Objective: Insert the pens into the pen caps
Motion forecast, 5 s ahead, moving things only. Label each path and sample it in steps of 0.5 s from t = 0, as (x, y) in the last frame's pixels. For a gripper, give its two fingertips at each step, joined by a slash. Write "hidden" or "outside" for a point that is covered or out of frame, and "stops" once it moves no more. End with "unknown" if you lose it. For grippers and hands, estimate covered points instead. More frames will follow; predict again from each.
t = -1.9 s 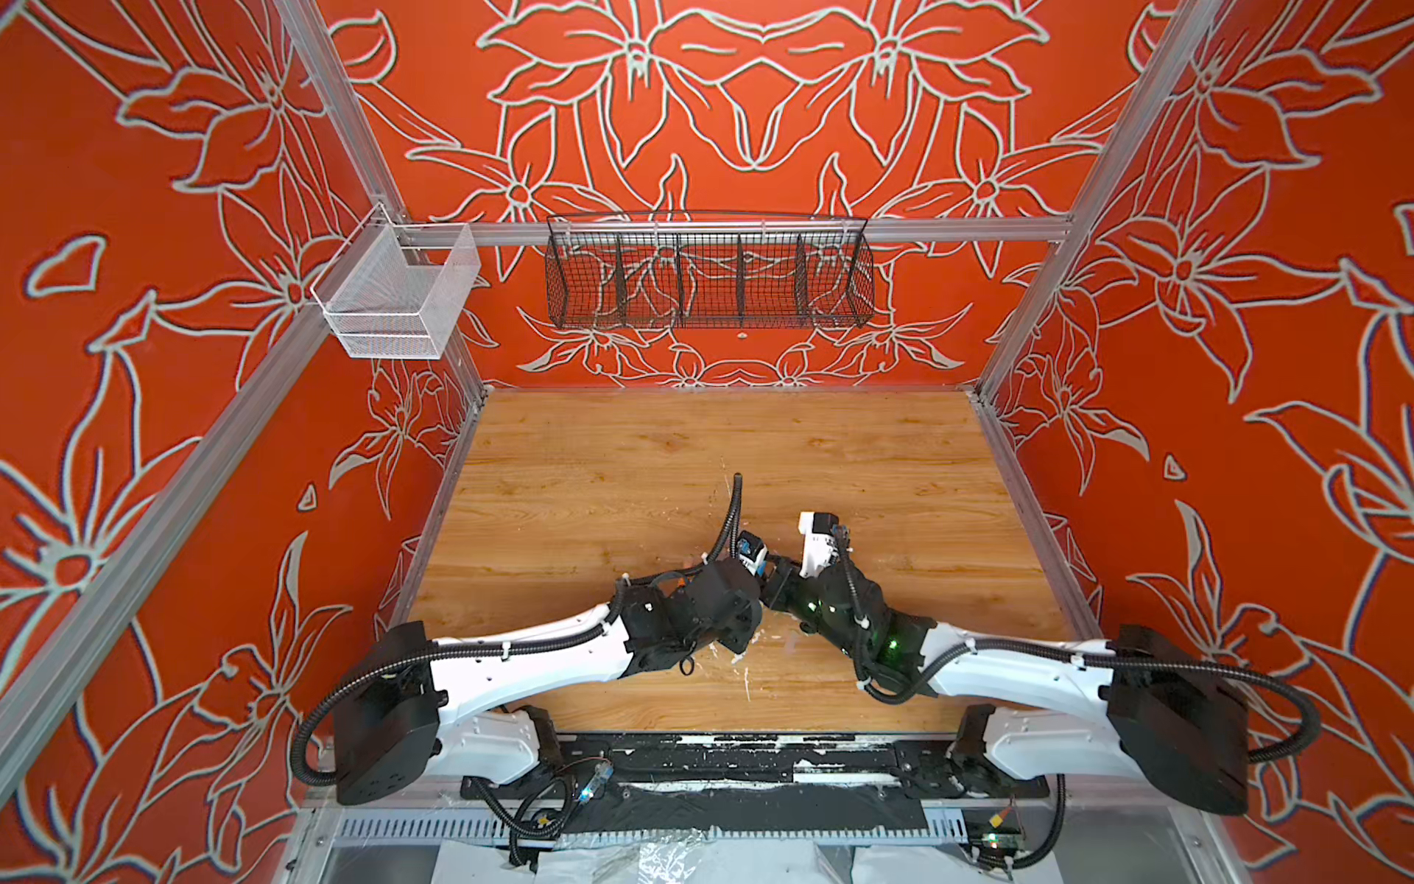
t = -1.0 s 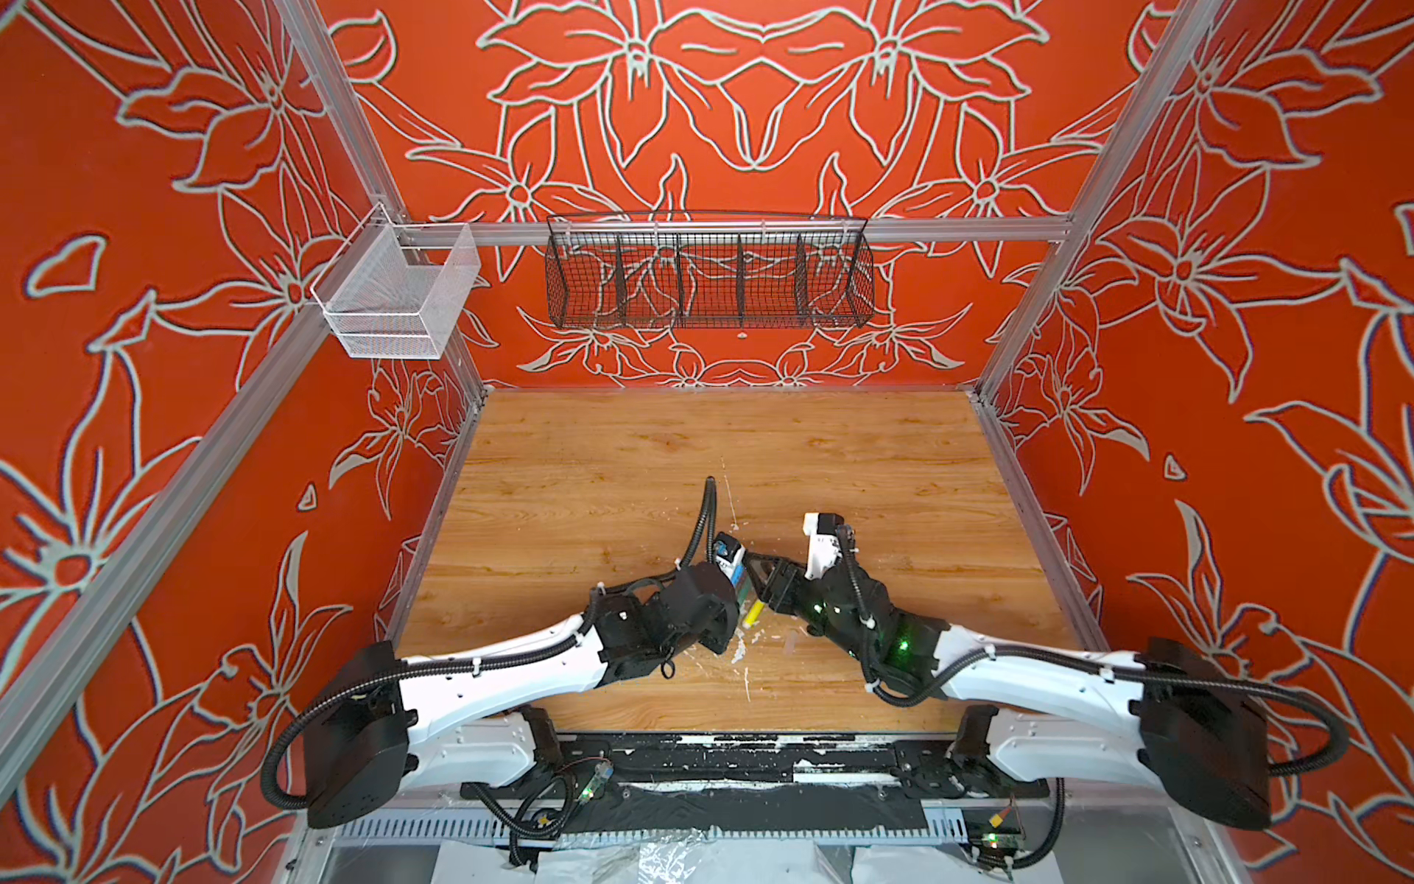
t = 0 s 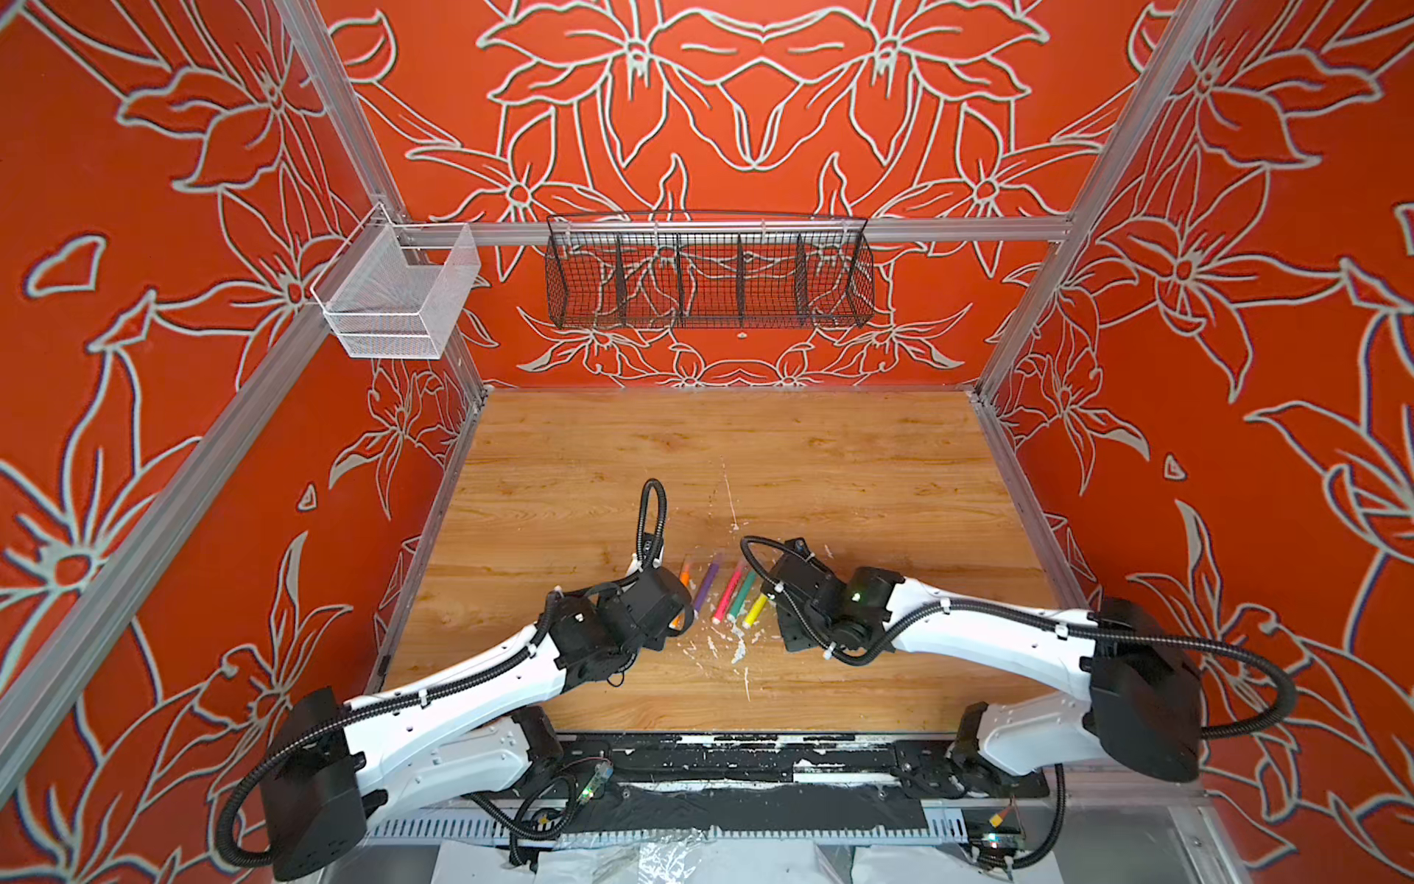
blue pen: hidden hidden hidden hidden hidden (680, 580) (742, 587) (764, 591) stops
robot's left gripper: (642, 597)/(649, 599) (641, 597)/(649, 599) (642, 596)/(649, 598) (642, 595)/(649, 597) (642, 595)/(649, 597) (672, 599)/(678, 602) (749, 618)/(755, 622) (762, 615)/(768, 619) (759, 616)/(765, 619) (757, 609)/(764, 612) (754, 605)/(761, 608)
robot's right gripper: (784, 624)/(811, 618) (779, 640)/(806, 632) (785, 644)/(806, 639) (789, 642)/(804, 639) (792, 640)/(800, 638) (800, 608)/(809, 607) (814, 547)/(823, 547) (793, 514)/(800, 516) (778, 530)/(784, 532) (771, 539)/(776, 541) (767, 545)/(772, 546)

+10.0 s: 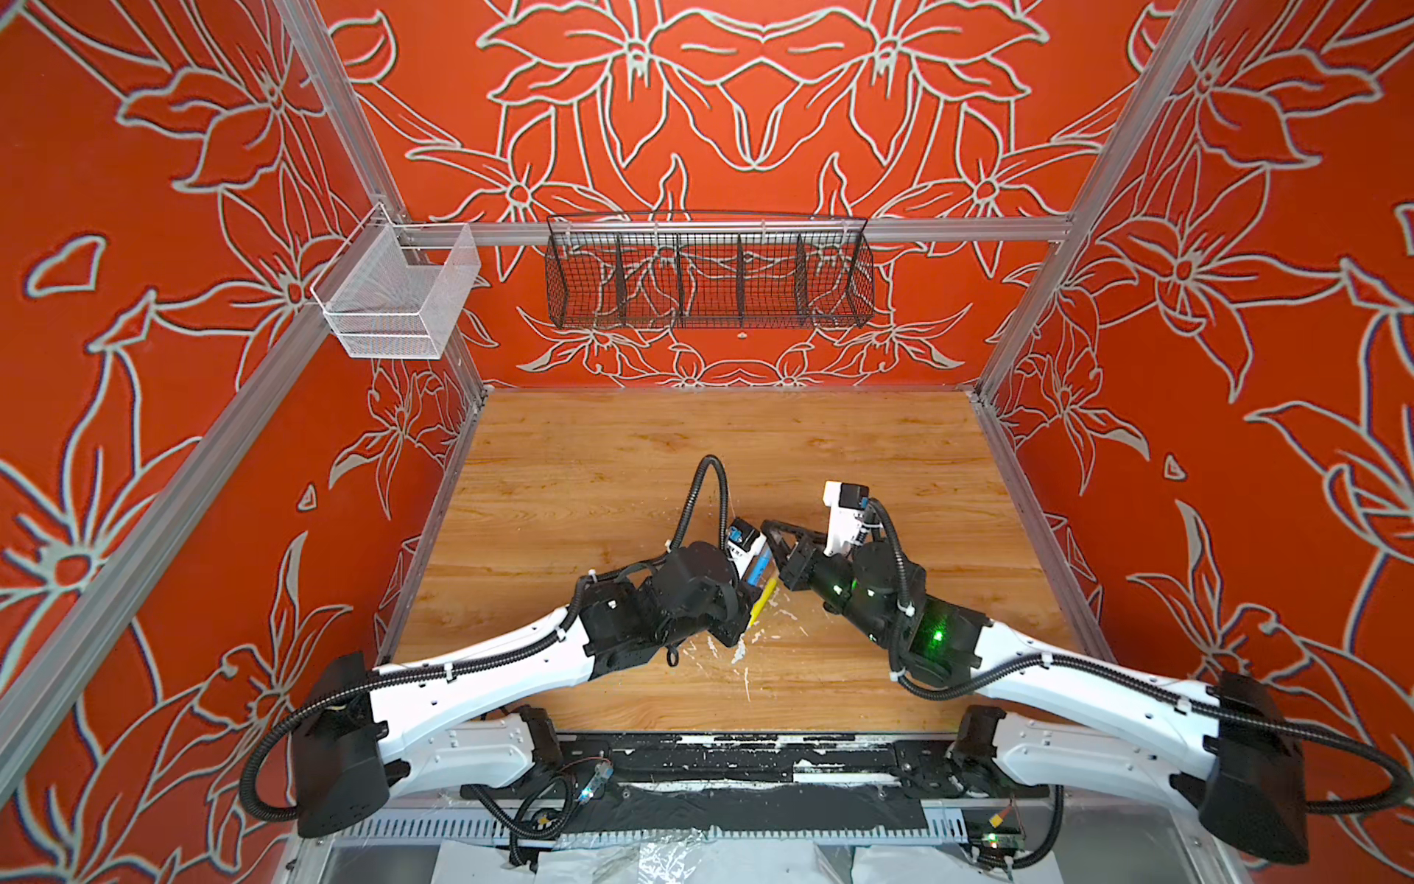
blue pen: (758, 570) (751, 571) (741, 572) (732, 572) (738, 572) hidden hidden (650, 599) stops
robot's left gripper: (751, 584)/(757, 588) (741, 587)/(747, 592) (733, 592)/(739, 596) (725, 583)/(731, 588) (701, 545)/(708, 548) (652, 586)/(659, 586) (647, 602)/(656, 602) (617, 545)/(668, 542) (517, 529)/(573, 515) (535, 528)/(589, 520) (538, 531)/(591, 524)
robot's right gripper: (760, 529)/(766, 530) (749, 538)/(755, 538) (739, 545)/(745, 545) (735, 541)/(740, 542) (738, 556)/(766, 554) (802, 536)/(854, 537) (817, 540)/(874, 536) (822, 523)/(882, 510) (895, 511)/(955, 510) stops

